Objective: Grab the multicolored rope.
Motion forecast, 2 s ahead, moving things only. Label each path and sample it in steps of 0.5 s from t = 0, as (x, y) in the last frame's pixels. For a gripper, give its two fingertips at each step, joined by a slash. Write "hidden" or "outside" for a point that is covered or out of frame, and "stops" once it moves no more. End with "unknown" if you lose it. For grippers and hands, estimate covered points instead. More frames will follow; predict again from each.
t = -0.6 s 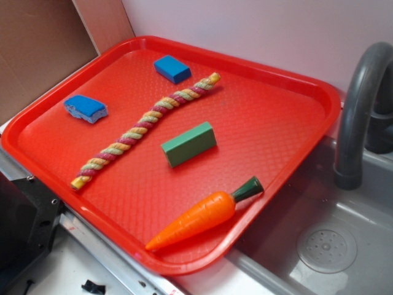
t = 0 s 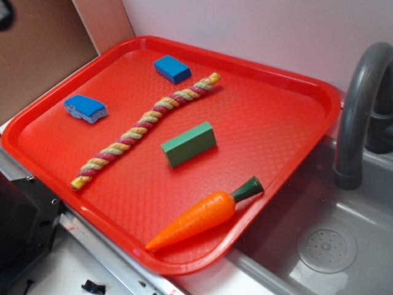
robot's right gripper: outside/(7, 16) (66, 49)/(105, 53) (123, 95)/(159, 100) (140, 122)/(174, 132) (153, 123)/(176, 129)

